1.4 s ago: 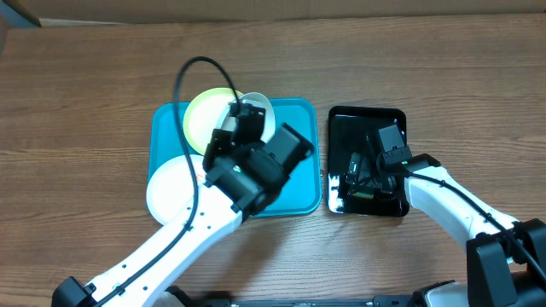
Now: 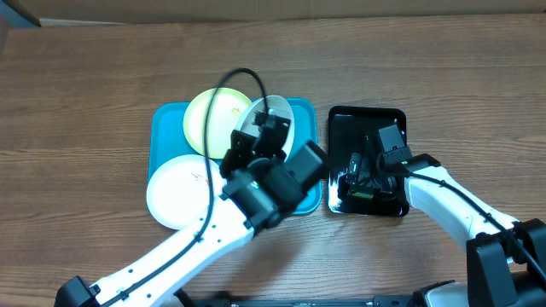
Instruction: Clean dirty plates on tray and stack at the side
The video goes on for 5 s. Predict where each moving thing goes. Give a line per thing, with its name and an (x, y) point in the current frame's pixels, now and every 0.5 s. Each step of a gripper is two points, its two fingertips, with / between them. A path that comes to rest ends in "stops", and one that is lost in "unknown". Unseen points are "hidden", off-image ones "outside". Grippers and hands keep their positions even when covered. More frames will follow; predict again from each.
white plate: (265, 130) (199, 139) (132, 147) (93, 152) stops
robot's left gripper: (234, 133)/(234, 134) (166, 131)/(166, 131) (62, 163)/(62, 163) (70, 179)/(70, 179) (67, 191)/(81, 170) (81, 182)/(99, 150) (118, 184)/(138, 165) (141, 214)/(161, 198) (142, 218)/(156, 206) (154, 217)/(157, 215) (161, 217)/(161, 217)

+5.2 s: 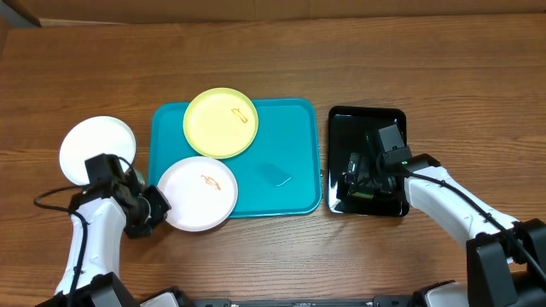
pale pink plate: (197, 194) (220, 185) (243, 177) (265, 169) (267, 171) stops
green and yellow sponge: (362, 188) (362, 188) (362, 188) (362, 188) (363, 185) (365, 183) (367, 175) (369, 168) (343, 167) (300, 166) (288, 164)
robot's left gripper: (164, 213)/(164, 213) (181, 181)/(181, 181) (219, 158)/(219, 158) (227, 167)/(228, 167) (240, 176)/(240, 176) (238, 179)/(239, 179) (231, 184)/(231, 184) stops
robot's right gripper: (354, 169)/(393, 178) (354, 169)/(393, 178) (354, 169)/(393, 178) (354, 169)/(393, 177) (354, 171)/(389, 178) (363, 179)/(372, 180) (370, 176)/(371, 176) (373, 157)/(373, 157) (366, 161)/(366, 161) (304, 163)/(304, 163) (282, 166)/(283, 166)

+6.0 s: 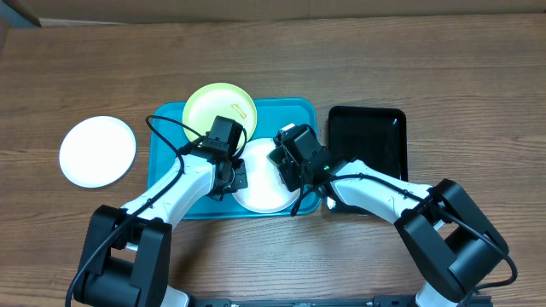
green and yellow sponge: (281, 160) (272, 160) (273, 161) (264, 165) (261, 166) (267, 165) (276, 157) (328, 154) (365, 165) (367, 174) (369, 184)
robot's right gripper: (289, 167)/(289, 167) (274, 169)/(274, 169) (284, 160)/(284, 160) (274, 173)/(274, 173) (267, 162)/(268, 161) (276, 169)/(276, 169) (274, 155)/(274, 155) (334, 157)/(334, 157) (374, 163)/(376, 163) (370, 174)/(378, 176) (356, 172)/(393, 180)

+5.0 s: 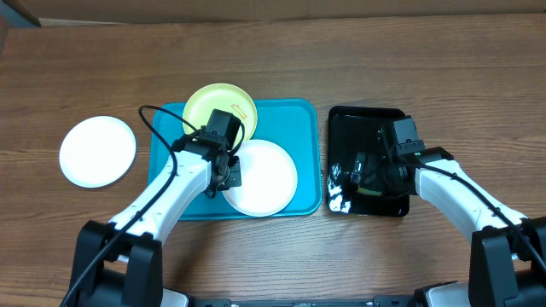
pale pink plate: (258, 177) (246, 164) (243, 152) (248, 144) (256, 134) (262, 136) (269, 139) (186, 142) (100, 152) (91, 162) (93, 157)
robot's left gripper: (221, 180)/(221, 180) (211, 163)/(211, 163) (205, 149)/(205, 149) (211, 140)/(211, 140) (226, 136)/(226, 136) (230, 136)/(230, 136) (235, 142)/(235, 142) (151, 145)/(151, 145) (56, 187)/(56, 187) (64, 189)/(64, 189) (58, 192)/(69, 172)

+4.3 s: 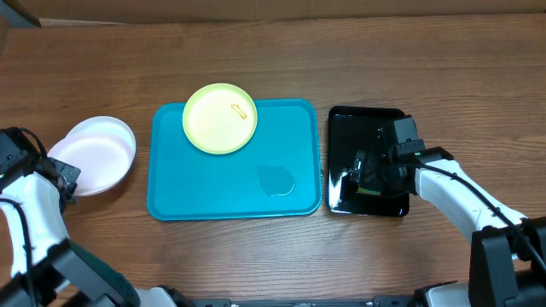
pale pink plate: (90, 164) (92, 159) (95, 155) (97, 150) stops
yellow plate: (220, 119) (220, 119) (220, 119) (220, 119) (220, 119) (220, 119) (235, 138) (242, 159) (254, 159) (273, 166) (272, 162)
green and yellow sponge: (369, 184) (369, 184) (369, 184) (369, 184) (369, 184) (369, 184) (369, 184) (369, 184) (364, 180) (355, 171) (354, 169)
robot's left gripper: (62, 191)/(62, 191) (62, 185)/(62, 185) (74, 181)/(90, 150) (159, 165)/(181, 144) (182, 149)/(210, 138) (182, 141)/(202, 132) (202, 155)/(205, 154) (209, 171)/(209, 171) (220, 166)/(220, 166) (235, 172)/(235, 172) (234, 168)/(235, 168)
robot's right gripper: (355, 169)/(393, 178) (355, 168)/(392, 177) (355, 168)/(392, 177) (352, 169)/(389, 177) (351, 169)/(388, 177) (351, 169)/(387, 178) (348, 172)/(384, 181) (348, 172)/(385, 181) (352, 171)/(376, 176) (355, 172)/(369, 173) (358, 171)/(367, 172)

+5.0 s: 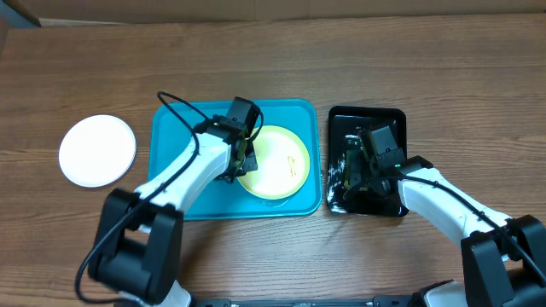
green and yellow sponge: (354, 169) (355, 169) (355, 169) (354, 171) (355, 171) (356, 173) (359, 165) (343, 158) (319, 156) (293, 155) (280, 156)
robot's left gripper: (234, 168)/(235, 168) (234, 177)/(234, 177) (235, 180)/(235, 180) stops
robot's right gripper: (358, 171)/(367, 172) (362, 171)/(362, 171) (355, 165)/(364, 166) (346, 163)/(371, 165) (352, 168)/(367, 170) (360, 175)/(361, 175) (363, 162)/(363, 162) (356, 166)/(356, 166) (292, 162)/(292, 162) (287, 154)/(287, 154) (292, 154)/(292, 154)

